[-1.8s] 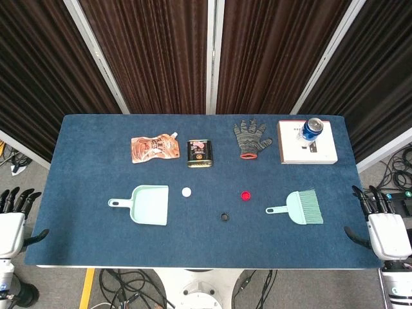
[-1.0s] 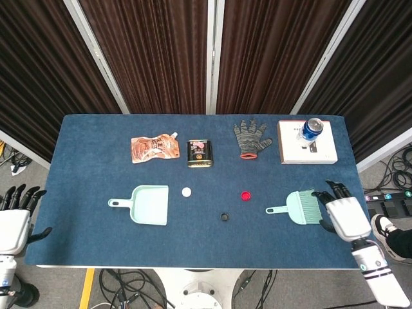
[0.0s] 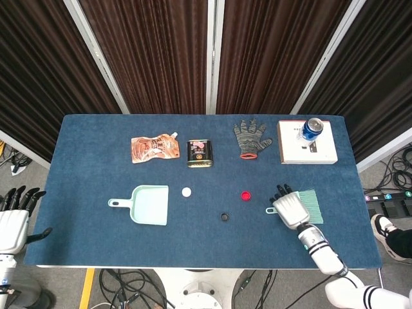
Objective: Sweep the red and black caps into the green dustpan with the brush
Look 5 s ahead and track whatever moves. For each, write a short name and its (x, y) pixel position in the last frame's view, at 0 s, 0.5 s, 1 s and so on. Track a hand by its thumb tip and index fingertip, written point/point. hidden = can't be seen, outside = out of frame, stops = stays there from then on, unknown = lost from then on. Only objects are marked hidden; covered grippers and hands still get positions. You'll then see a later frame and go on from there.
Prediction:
green dustpan: (145, 205) (145, 205) (145, 205) (145, 205) (145, 205) (145, 205) (147, 206) (148, 204) (151, 200) (157, 200) (159, 200)
green hand brush: (299, 208) (299, 208) (297, 199) (297, 184) (296, 179) (295, 183) (283, 189) (263, 193) (237, 198) (216, 201) (211, 204)
black bottle cap: (225, 217) (225, 217) (225, 217) (225, 217) (225, 217) (225, 217) (225, 217) (225, 217) (225, 217) (221, 218) (216, 220)
left robot hand: (52, 229)/(46, 192) (53, 229)/(47, 192) (67, 218)/(66, 184) (92, 211)/(96, 184) (111, 210)/(117, 190) (118, 212)/(125, 192) (119, 213)/(127, 191) (121, 210)/(128, 188) (124, 205)/(133, 184) (130, 204)/(140, 183) (132, 204)/(142, 183)
right robot hand: (276, 212)/(270, 199) (276, 212)/(270, 200) (279, 205)/(271, 189) (285, 190)/(276, 169) (287, 184)/(279, 161) (285, 186)/(278, 165) (274, 191)/(266, 170) (254, 195)/(246, 176) (226, 200)/(219, 183) (206, 205)/(199, 189) (201, 206)/(195, 192)

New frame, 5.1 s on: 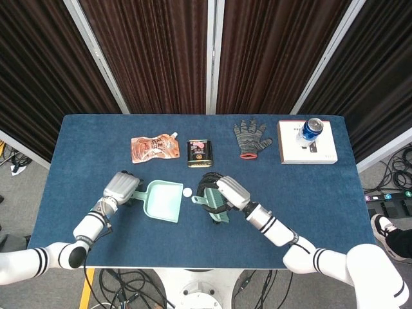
green dustpan: (158, 200) (160, 201) (160, 201) (165, 202) (173, 205) stops
green hand brush: (214, 205) (214, 213) (203, 207) (191, 203) (185, 203) (196, 209) (196, 212) (191, 206) (219, 194) (248, 195) (258, 196)
black bottle cap: (216, 220) hidden hidden (199, 221) (197, 223) (197, 223) hidden (188, 220) stops
white bottle cap: (187, 192) (188, 192) (188, 192) hidden hidden hidden hidden hidden (183, 200) stops
left robot hand: (131, 204)/(142, 183) (133, 204)/(143, 185) (133, 204)/(145, 185) (138, 203)/(149, 184) (147, 205)/(158, 185) (146, 207)/(158, 187) (147, 211)/(158, 190) (147, 210)/(159, 190) (147, 202)/(157, 178) (107, 189)/(110, 162) (70, 192)/(66, 162)
right robot hand: (203, 206)/(198, 192) (205, 214)/(201, 200) (192, 208)/(189, 194) (179, 203)/(177, 192) (174, 203)/(172, 191) (187, 210)/(184, 198) (186, 213)/(184, 202) (182, 208)/(179, 196) (210, 198)/(205, 184) (228, 196)/(226, 180) (260, 203)/(244, 179)

